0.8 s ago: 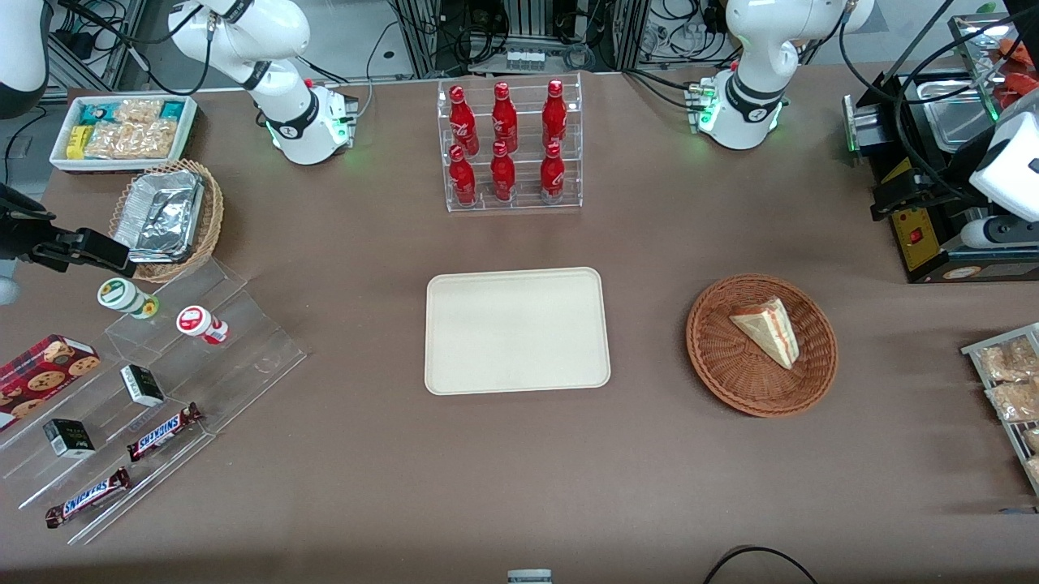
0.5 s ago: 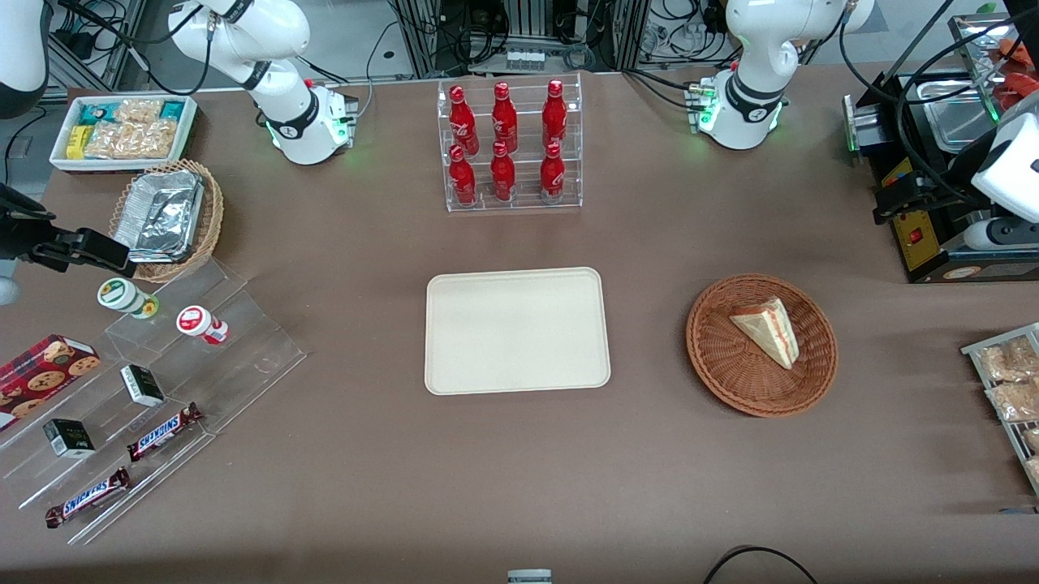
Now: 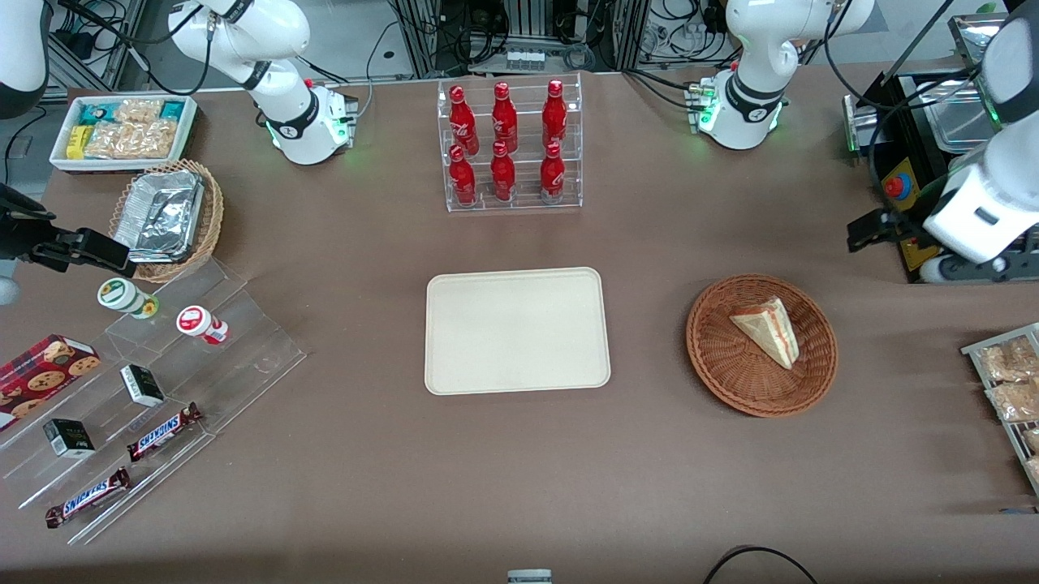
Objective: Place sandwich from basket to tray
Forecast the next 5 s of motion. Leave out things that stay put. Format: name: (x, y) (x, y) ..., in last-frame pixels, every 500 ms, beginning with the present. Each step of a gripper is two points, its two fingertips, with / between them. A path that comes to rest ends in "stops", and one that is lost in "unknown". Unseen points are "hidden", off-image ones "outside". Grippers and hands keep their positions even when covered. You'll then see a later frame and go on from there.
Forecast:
triangular sandwich: (768, 331) (768, 331) (768, 331) (768, 331) (768, 331) (768, 331) (768, 331) (769, 331) (775, 332) (742, 334) (664, 330)
gripper: (853, 246)/(916, 242) (811, 285)/(866, 282) (788, 304)/(838, 301) (783, 311)/(827, 297) (771, 319)/(806, 293) (761, 320)/(795, 294) (757, 324)/(788, 299) (757, 326)/(784, 303) (769, 321)/(779, 313) (758, 319)/(765, 315) (662, 307)/(669, 306)

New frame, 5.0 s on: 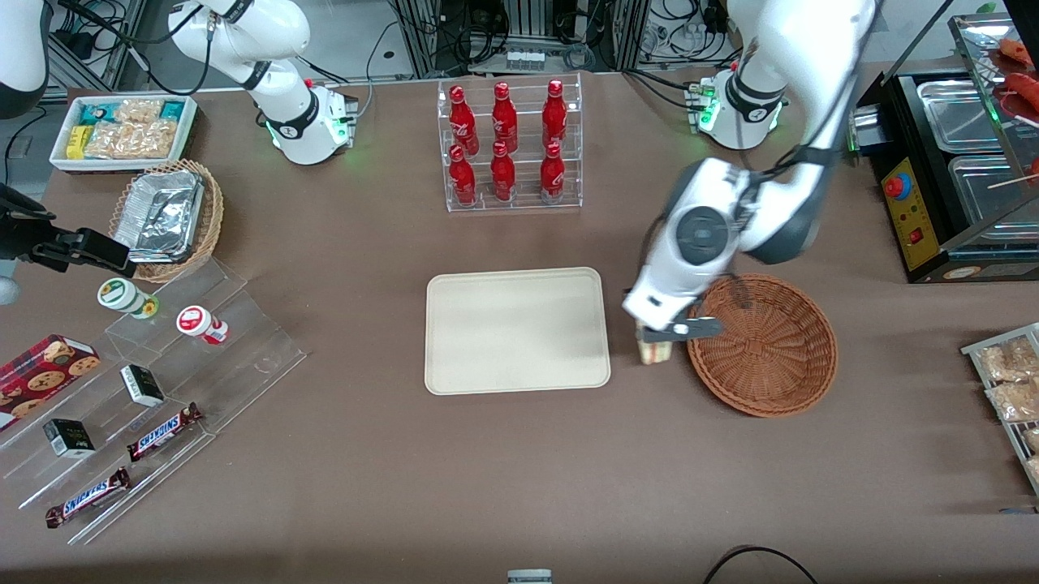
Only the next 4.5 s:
triangular sandwich: (656, 329) (573, 329) (532, 324) stops
gripper: (653, 306)/(661, 305) (567, 306)/(574, 305) (525, 301)/(533, 300) (524, 305)/(531, 303) (515, 309)/(537, 304) (499, 308)/(543, 296) (523, 295)/(574, 286) (619, 313)/(674, 307) (747, 283)/(805, 286) (823, 242)/(886, 244)

